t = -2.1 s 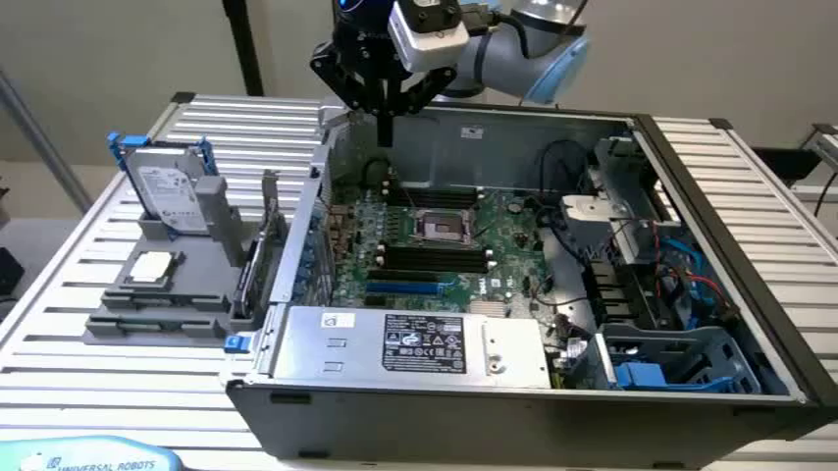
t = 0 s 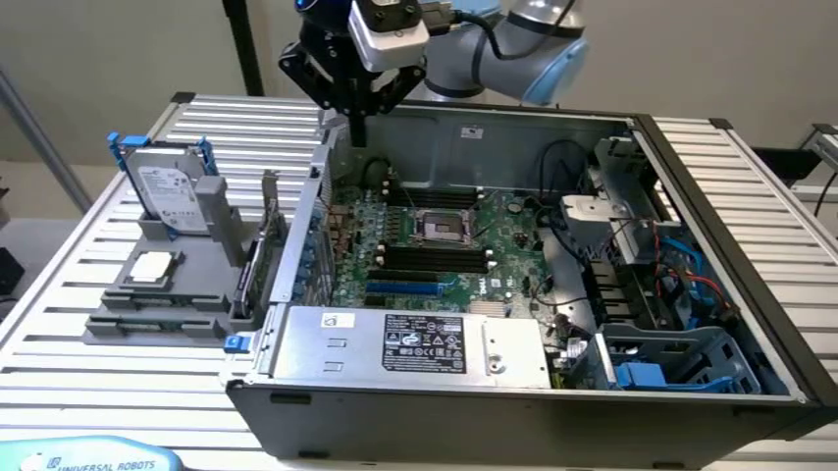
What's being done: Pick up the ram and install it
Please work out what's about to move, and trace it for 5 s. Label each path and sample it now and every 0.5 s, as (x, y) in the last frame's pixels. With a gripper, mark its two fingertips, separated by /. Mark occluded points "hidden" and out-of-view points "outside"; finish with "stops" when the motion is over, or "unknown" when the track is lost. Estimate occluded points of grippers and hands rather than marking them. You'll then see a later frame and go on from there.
gripper: (358, 141)/(358, 141) (335, 142)/(335, 142) (312, 143)/(312, 143) (289, 145)/(288, 145) (265, 147)/(264, 147) (239, 150)/(239, 150) (214, 154)/(213, 154) (188, 158)/(188, 158) (162, 163)/(162, 163) (136, 168)/(136, 168) (111, 174)/(110, 174)

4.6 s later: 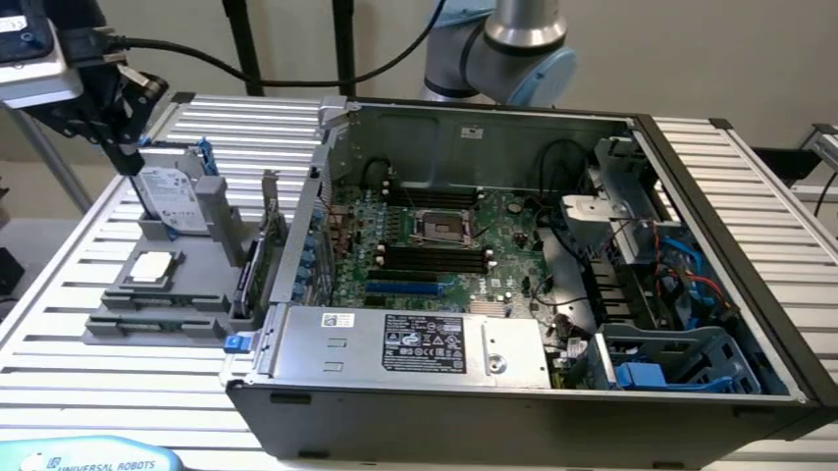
gripper: (131, 169)/(131, 169) (106, 175)/(106, 175) (98, 182)/(98, 182) (98, 182)/(98, 182) (98, 182)/(98, 182) (98, 182)/(98, 182) (98, 182)/(98, 182) (101, 183)/(100, 183) stops

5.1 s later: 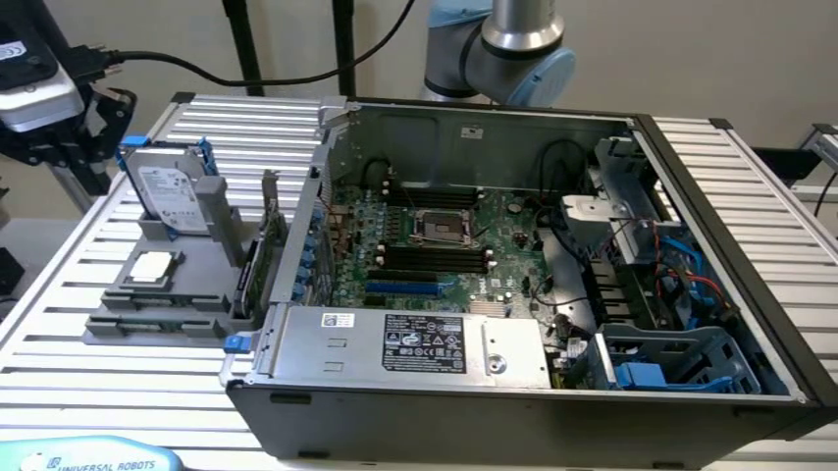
gripper: (101, 188)/(100, 188) (101, 189)/(100, 189) (101, 191)/(100, 191) (101, 193)/(100, 193) (101, 195)/(100, 195) (101, 197)/(100, 197) (101, 199)/(100, 199) (101, 201)/(100, 201) (101, 203)/(100, 203) (101, 206)/(101, 206) (102, 210)/(102, 210)

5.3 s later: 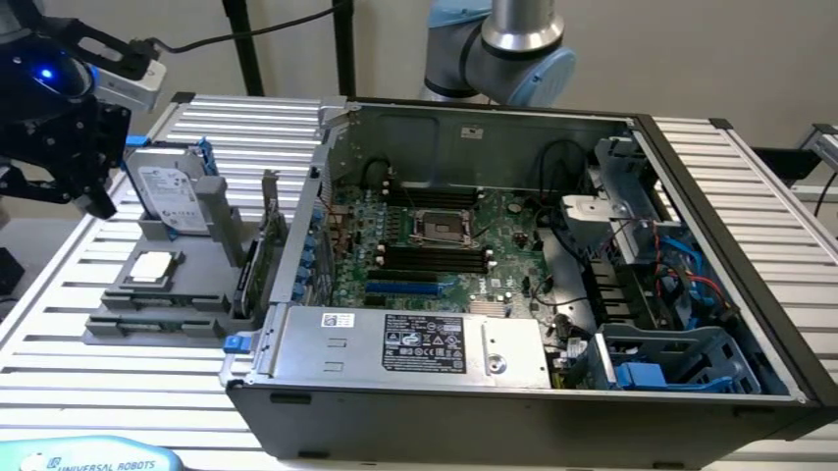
gripper: (103, 212)/(103, 213) (105, 216)/(104, 217) (106, 221)/(106, 222) (109, 226)/(108, 226) (113, 230)/(113, 231) (118, 236)/(117, 236) (121, 247)/(121, 247) (127, 256)/(127, 257) (133, 265)/(133, 266) (139, 272)/(136, 278) (144, 273)/(134, 294)

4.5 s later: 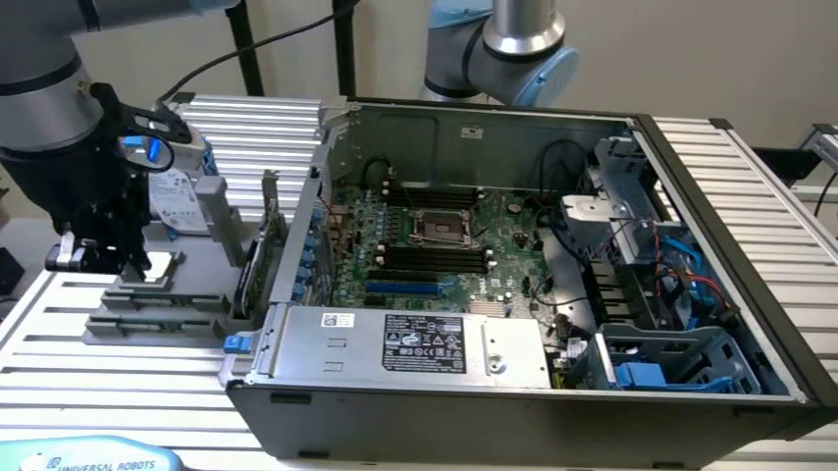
gripper: (139, 272)/(136, 278) (144, 273)/(134, 294) (146, 281)/(136, 301) (150, 286)/(139, 307) (153, 291)/(143, 312) (156, 296)/(146, 316) (159, 300)/(150, 321) (161, 305)/(152, 325) (161, 309)/(152, 330) stops

